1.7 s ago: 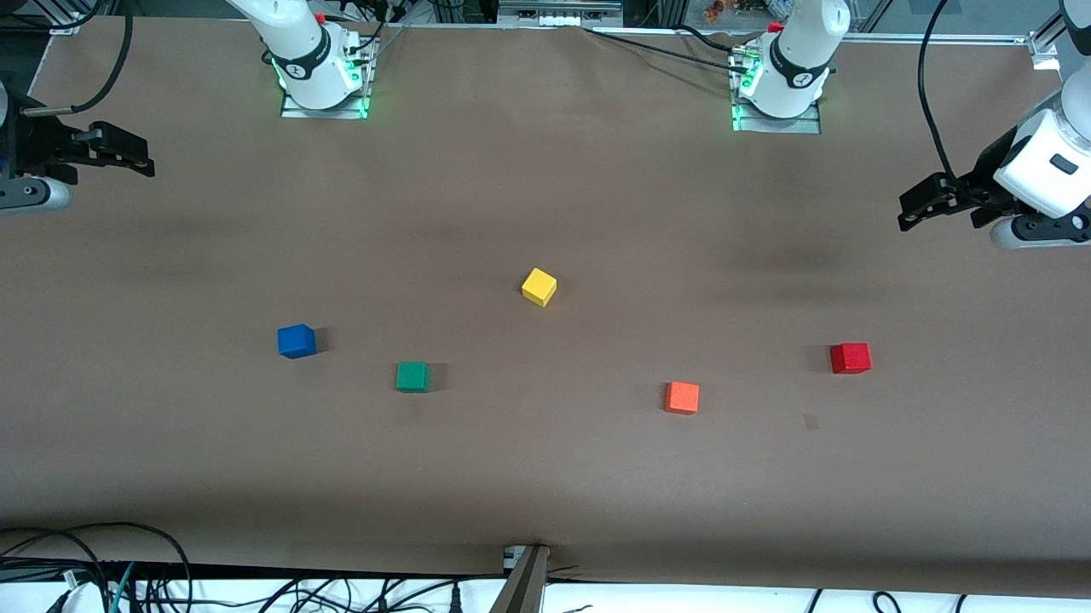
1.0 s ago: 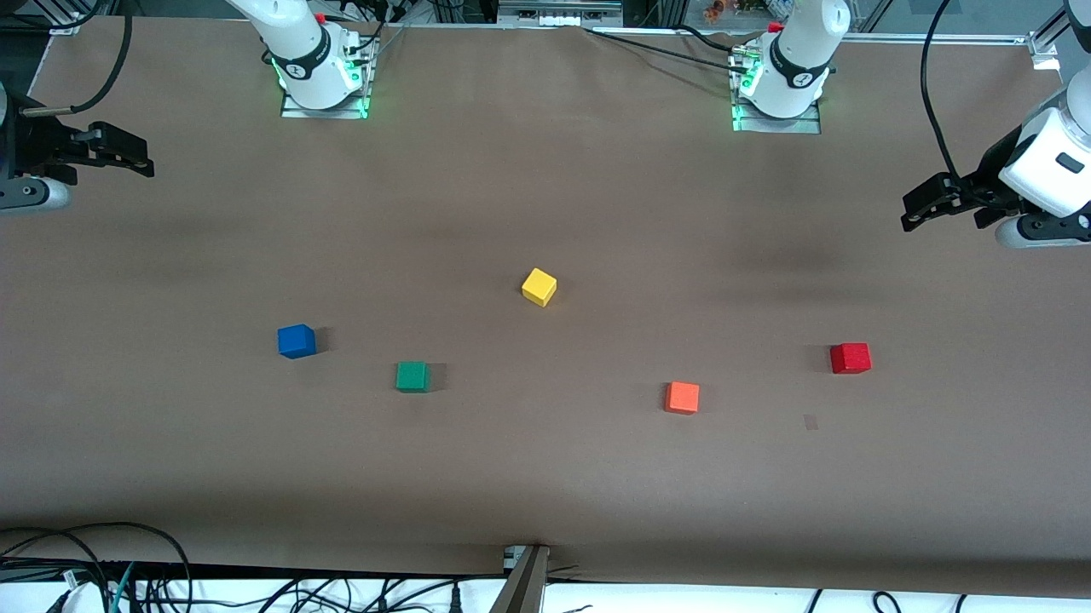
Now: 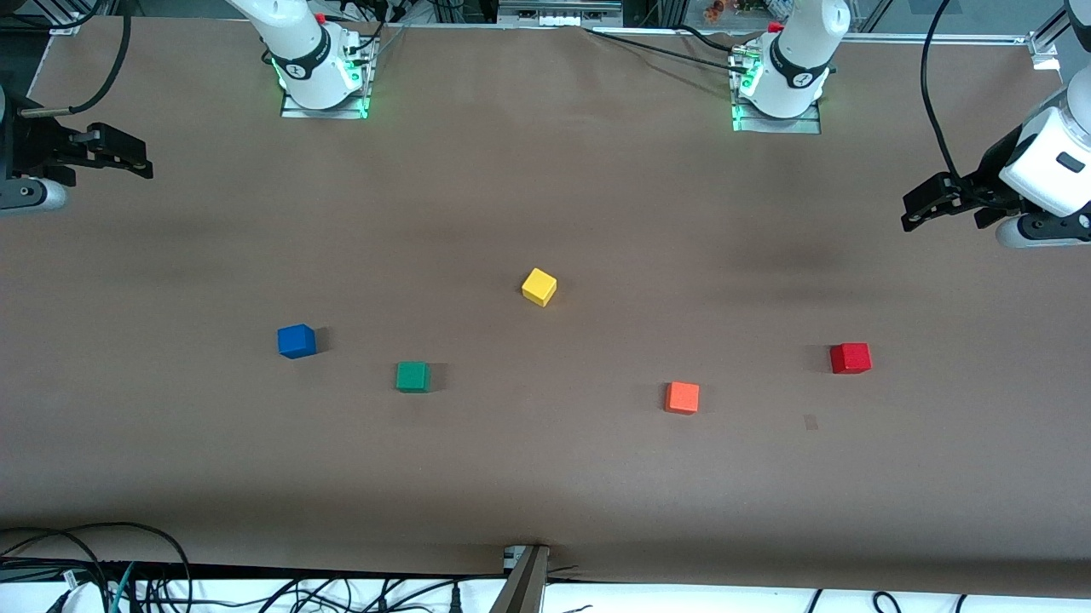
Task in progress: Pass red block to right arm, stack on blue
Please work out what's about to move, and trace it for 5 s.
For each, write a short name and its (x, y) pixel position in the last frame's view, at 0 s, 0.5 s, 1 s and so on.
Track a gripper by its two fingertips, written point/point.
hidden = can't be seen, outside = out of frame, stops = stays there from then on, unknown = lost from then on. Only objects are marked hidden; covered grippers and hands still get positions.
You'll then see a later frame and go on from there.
robot's left gripper: (907, 224)/(973, 222) (907, 224)/(973, 222) (907, 224)/(974, 222) (907, 224)/(974, 222) (907, 224)/(974, 222) (907, 224)/(974, 222) (907, 224)/(974, 222) (904, 224)/(971, 222) (901, 231)/(967, 228) (913, 257)/(980, 254) (1011, 253)/outside

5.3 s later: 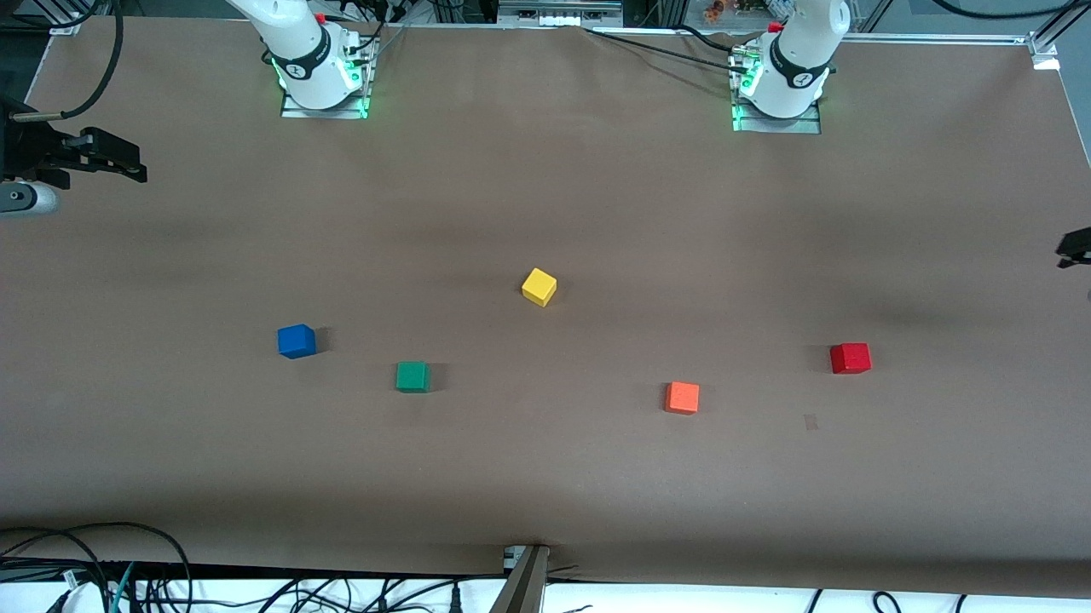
red block: (851, 358) (851, 358) (851, 358) (851, 358) (851, 358) (851, 358) (851, 358) (851, 357) (849, 354) (804, 356) (697, 333)
robot's left gripper: (1066, 263)/outside outside (1036, 320)/(1059, 369) (950, 332)/(961, 379) (892, 336)/(898, 381) (857, 338)/(861, 382) (854, 335)/(857, 379) (848, 334)/(851, 377) (842, 343)/(845, 371) (799, 346)/(799, 373) (691, 321)/(685, 348)

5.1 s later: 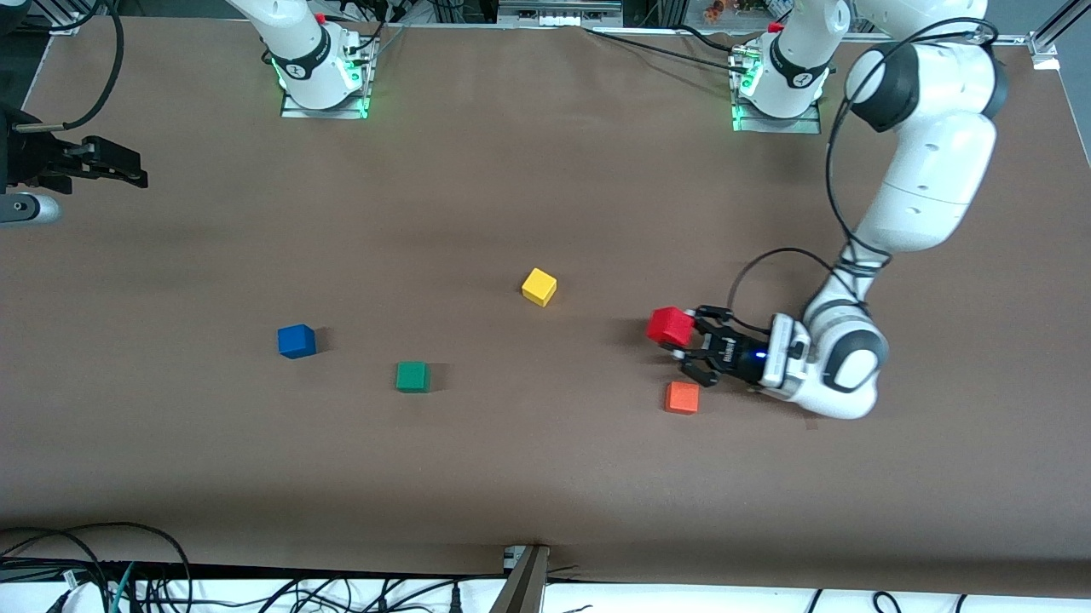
red block: (670, 327) (591, 322) (523, 325) (480, 321) (452, 314) (444, 309) stops
robot's left gripper: (667, 315)/(659, 342) (585, 308)/(579, 338) (519, 310)/(515, 344) (472, 308)/(473, 343) (442, 295)/(445, 331) (438, 293)/(441, 330) (437, 292)/(440, 328) stops
robot's right gripper: (73, 187)/(142, 181) (73, 187)/(142, 181) (81, 192)/(149, 186) (160, 211)/(219, 197) (268, 236)/(302, 218) (313, 266)/(326, 252) (363, 310)/(372, 309) (411, 323)/(428, 328) (414, 324)/(436, 326) (429, 315)/(455, 314) (441, 313)/(458, 311)

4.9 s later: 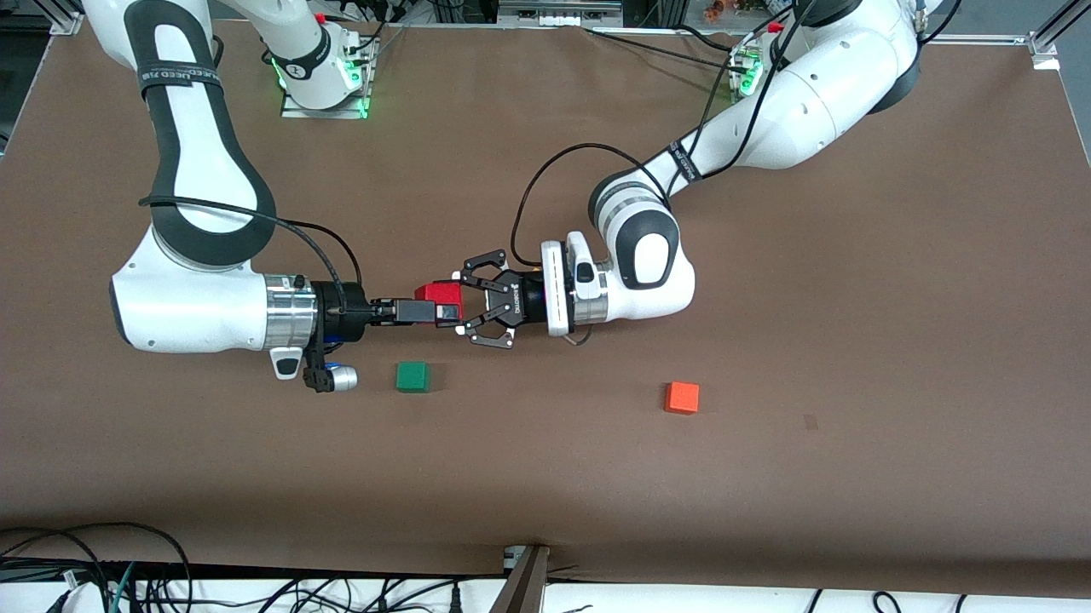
red block: (440, 303) (438, 301) (433, 304) (388, 322) (331, 330) (304, 326) (295, 328) (285, 331) stops
robot's left gripper: (432, 287)/(435, 323) (431, 285)/(434, 322) (453, 291)/(460, 351) (558, 338)/(563, 398) (688, 360)/(690, 416) (796, 350)/(792, 404) (883, 333)/(877, 387) (975, 290)/(987, 351) (968, 243)/(1002, 300) (896, 160)/(961, 196) (948, 205)/(1019, 224)
robot's right gripper: (438, 313)/(459, 312) (440, 312)/(458, 310) (438, 314)/(455, 312) (383, 330)/(406, 327) (319, 339)/(349, 335) (288, 333)/(319, 327) (273, 338)/(302, 330) stops

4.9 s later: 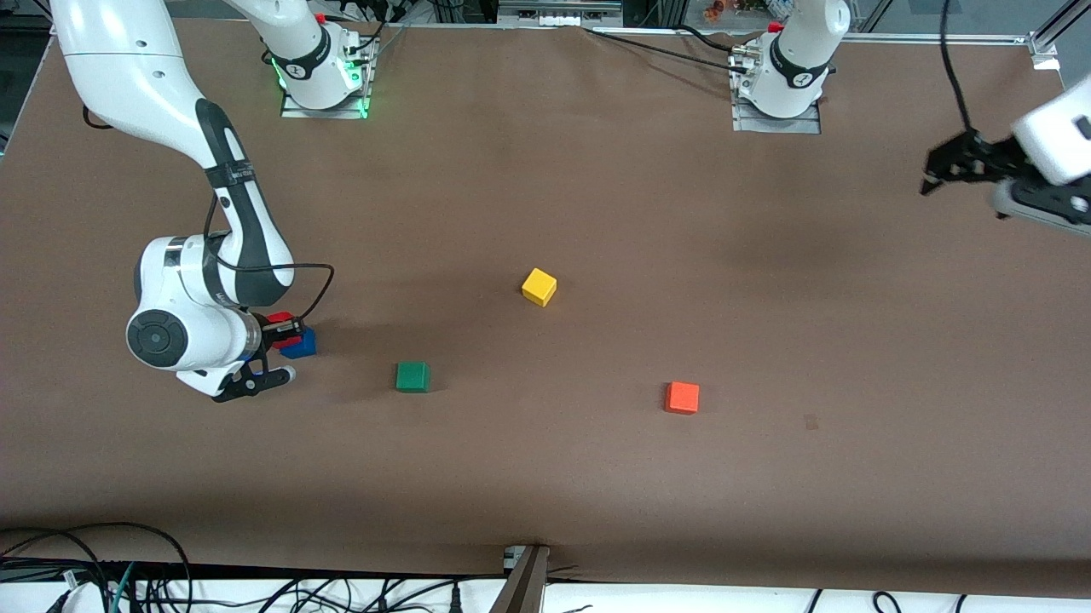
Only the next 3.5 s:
robot's left gripper: (924, 187)/(993, 210) (959, 224)/(1030, 232) (952, 226)/(1023, 228) (956, 226)/(1027, 227) (948, 222)/(1020, 225) (931, 220)/(1003, 225) (932, 217)/(1003, 222) (923, 214)/(994, 220)
robot's right gripper: (268, 339)/(295, 331) (271, 340)/(298, 333) (256, 349)/(301, 337) (223, 338)/(275, 324) (174, 280)/(234, 265) (150, 234)/(216, 224) (112, 185)/(185, 174) (96, 173)/(168, 164)

